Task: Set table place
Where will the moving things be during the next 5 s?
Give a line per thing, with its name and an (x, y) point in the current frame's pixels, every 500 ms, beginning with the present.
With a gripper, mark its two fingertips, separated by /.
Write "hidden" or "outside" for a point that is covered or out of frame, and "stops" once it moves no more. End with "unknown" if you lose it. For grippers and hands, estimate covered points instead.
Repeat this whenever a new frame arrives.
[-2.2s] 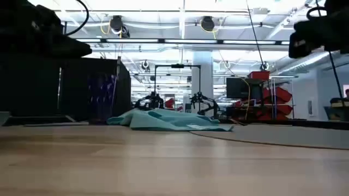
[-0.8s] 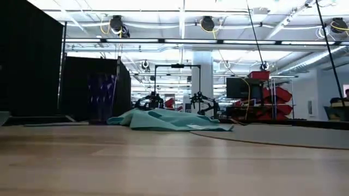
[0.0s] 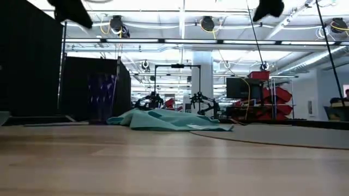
round grey placemat: (284, 135) (284, 135) (284, 135) (284, 135) (278, 137) (269, 141) (220, 154) (183, 161) (175, 162) stops
left gripper: (91, 27)/(58, 22) (151, 40)/(117, 45) (211, 86)/(207, 86) (242, 115)/(237, 115) (237, 129)/(237, 127) (218, 141)/(222, 137) (131, 152)/(138, 148) (53, 159)/(63, 154) outside outside outside
right gripper: (254, 21)/(275, 16) (245, 63)/(251, 61) (253, 70)/(257, 70) (257, 71)/(261, 71) (260, 73)/(264, 73) (262, 74)/(266, 75) (263, 69)/(267, 70) (260, 86)/(264, 87) (251, 94)/(255, 96) (241, 86)/(246, 89) (207, 83)/(208, 76)

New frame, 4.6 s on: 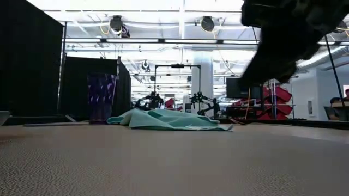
dark teal plate: (3, 118) (3, 118) (3, 118) (3, 118) (3, 118) (3, 118) (3, 118) (3, 118) (7, 119) (23, 108) (63, 87)
right gripper: (239, 84)/(244, 88) (199, 83)/(199, 73) (159, 82)/(155, 57) (151, 79)/(149, 51) (152, 79)/(149, 50) (153, 81)/(150, 52) (154, 82)/(151, 53) (154, 82)/(151, 52) (154, 82)/(152, 52) (154, 82)/(151, 53) (184, 32)/(188, 11)

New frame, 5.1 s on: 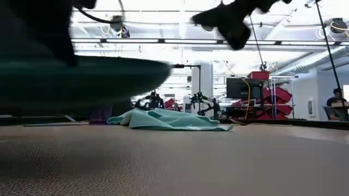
dark teal plate: (71, 83) (143, 96) (171, 139) (174, 147) (174, 120) (174, 133) stops
left gripper: (74, 66)/(70, 82) (125, 85)/(119, 100) (156, 108)/(147, 120) (169, 113)/(156, 125) (171, 110)/(151, 130) (170, 106)/(146, 130) outside outside outside outside (145, 111)/(128, 113)
right gripper: (191, 19)/(197, 0) (226, 3)/(231, 0) (234, 3)/(237, 0) (234, 5)/(237, 0) (234, 5)/(237, 0) (234, 5)/(237, 0) outside outside outside outside (220, 114)/(233, 115)

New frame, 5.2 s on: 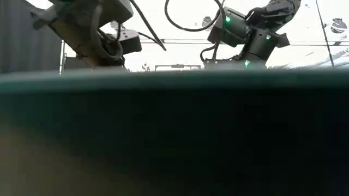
left gripper: (148, 113)/(131, 115) (162, 118)/(146, 119) (164, 121)/(154, 121) (162, 119)/(157, 119) (161, 112)/(157, 112) (158, 88)/(153, 88) (159, 98)/(143, 100) (161, 114)/(146, 115) (158, 120)/(153, 120) (156, 113)/(153, 113) (158, 51)/(155, 53)
right gripper: (217, 114)/(230, 114) (216, 116)/(228, 116) (212, 121)/(222, 122) (211, 126)/(218, 126) (214, 125)/(217, 125) (226, 104)/(230, 105) (227, 102)/(231, 103) (227, 102)/(230, 102) (227, 102)/(230, 102) (220, 95)/(223, 96) (221, 48)/(223, 49)

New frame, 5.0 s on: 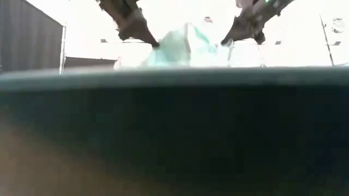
mint green cloth napkin: (181, 75) (164, 60) (171, 82) (182, 94) (187, 98) (191, 100) (191, 100) (191, 100) (188, 97) (177, 88) (167, 69)
left gripper: (159, 45)/(155, 47) (150, 8)/(147, 8) (147, 48)/(144, 50) (144, 86)/(139, 87) (150, 86)/(140, 85) (174, 60)/(166, 57) (192, 85)/(168, 87) (186, 113)/(172, 113) (176, 95)/(172, 95) (163, 48)/(160, 48) (141, 17)/(137, 18)
right gripper: (221, 43)/(224, 45) (222, 10)/(224, 12) (217, 33)/(220, 35) (219, 50)/(222, 52) (227, 61)/(230, 63) (229, 64)/(232, 65) (228, 65)/(232, 66) (228, 65)/(231, 66) (228, 65)/(231, 66) (224, 59)/(227, 60) (216, 33)/(219, 34)

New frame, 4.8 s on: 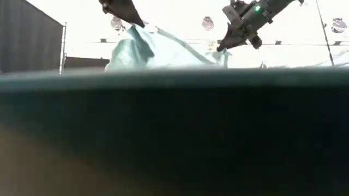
mint green cloth napkin: (165, 78) (171, 56) (151, 44) (141, 48) (145, 56) (157, 73) (163, 88) (170, 96) (172, 98) hidden hidden
left gripper: (145, 26)/(141, 27) (135, 4)/(131, 4) outside outside (129, 0)/(125, 0) (129, 25)/(126, 26) (121, 55)/(117, 56) (109, 72)/(104, 73) (107, 73)/(102, 74) (95, 75)/(106, 73) (77, 87)/(98, 84)
right gripper: (217, 50)/(220, 51) (214, 8)/(217, 9) outside outside (220, 7)/(224, 9) (218, 24)/(222, 26) (224, 47)/(227, 48) (232, 60)/(236, 61) (233, 62)/(237, 64) (234, 62)/(241, 66) (237, 68)/(245, 74)

